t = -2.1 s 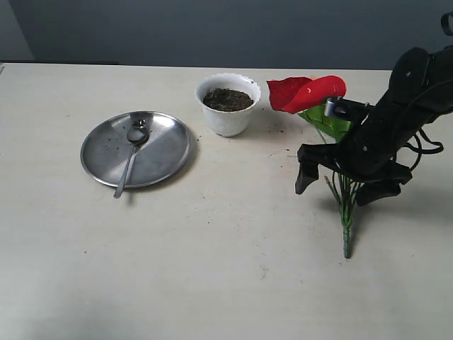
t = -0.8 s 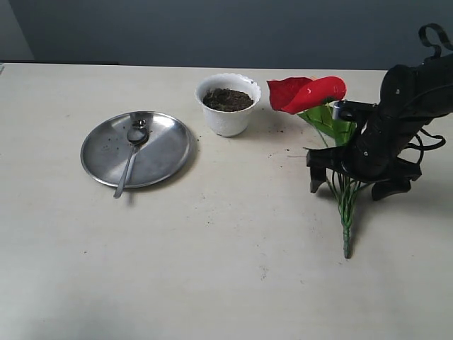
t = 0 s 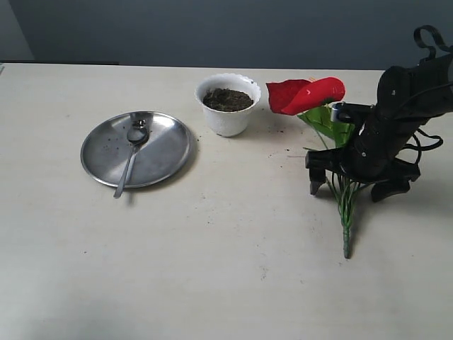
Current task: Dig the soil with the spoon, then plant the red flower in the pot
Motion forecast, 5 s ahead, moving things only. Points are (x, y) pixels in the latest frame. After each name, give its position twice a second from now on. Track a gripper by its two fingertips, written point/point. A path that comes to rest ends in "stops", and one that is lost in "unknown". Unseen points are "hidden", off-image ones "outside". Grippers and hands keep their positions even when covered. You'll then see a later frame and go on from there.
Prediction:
red flower with green stems: (328, 143) (335, 142) (336, 143) (338, 144) (337, 146) (335, 146) (333, 144) (333, 144) (334, 145) (335, 147) (336, 148)
robot's right gripper: (314, 190)/(375, 198) (329, 192)/(367, 195) (339, 191)/(357, 192) (347, 189)/(360, 189) (350, 195)/(363, 195) (343, 199)/(374, 199) (338, 192)/(377, 190) (332, 164)/(377, 158) (329, 177)/(372, 171) (329, 182)/(368, 178) (336, 182)/(348, 182)

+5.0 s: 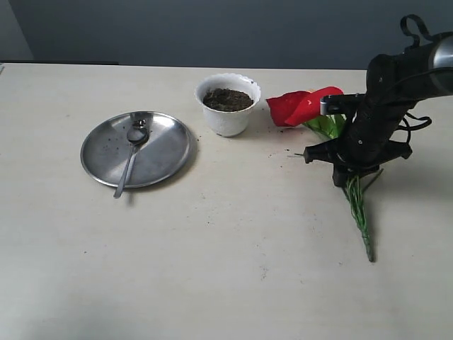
red flower with green stems: (336, 148) (338, 125) (352, 90) (412, 18) (361, 6) (306, 2) (261, 0) (255, 0) (257, 0) (259, 0) (244, 0)
robot's right gripper: (336, 182)/(348, 182) (338, 161)/(351, 161) (350, 130)/(364, 129) (387, 48)/(405, 44) (340, 6)/outside outside outside (224, 4)/outside outside outside outside

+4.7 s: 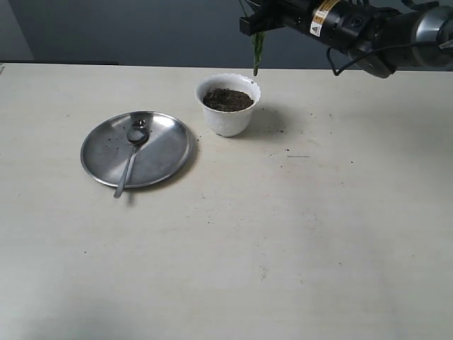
red flower with green stems: (260, 0) (234, 0) (231, 0) (231, 0) (226, 7) (225, 10) (225, 11) (225, 11) (223, 14) stops
robot's right gripper: outside (215, 5)/outside (212, 4)/outside (213, 6)/(222, 0) (209, 34)/(217, 29) (208, 43)/(215, 38) (211, 46)/(219, 42) (211, 49)/(219, 45) (209, 55)/(216, 51) (211, 60)/(218, 56) (213, 62)/(220, 58)

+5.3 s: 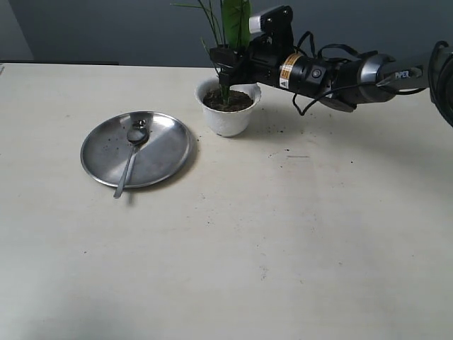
red flower with green stems: (225, 17) (223, 17) (221, 18) (220, 18) (220, 18) (215, 19) (217, 19) (210, 21) (204, 23) (201, 26) (198, 28)
robot's right gripper: (213, 61)/(220, 58) (212, 59)/(219, 55) (213, 68)/(223, 62) (212, 68)/(222, 62) (209, 70)/(224, 61) (207, 69)/(222, 59) (206, 69)/(225, 56) (205, 71)/(223, 55) (205, 68)/(223, 53) (206, 66)/(224, 50) (207, 59)/(225, 42)

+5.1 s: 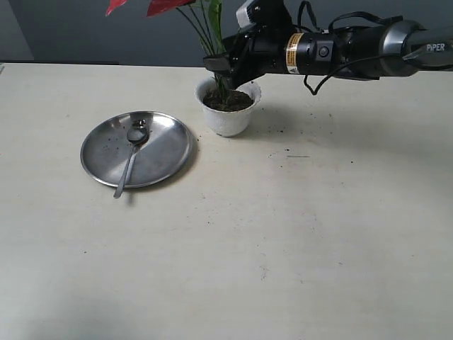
robot's right gripper: (206, 60)/(227, 40) (207, 62)/(229, 43) (217, 66)/(238, 46) (218, 65)/(240, 46) (229, 58)/(250, 44) (256, 30)/(277, 22) outside outside outside outside outside

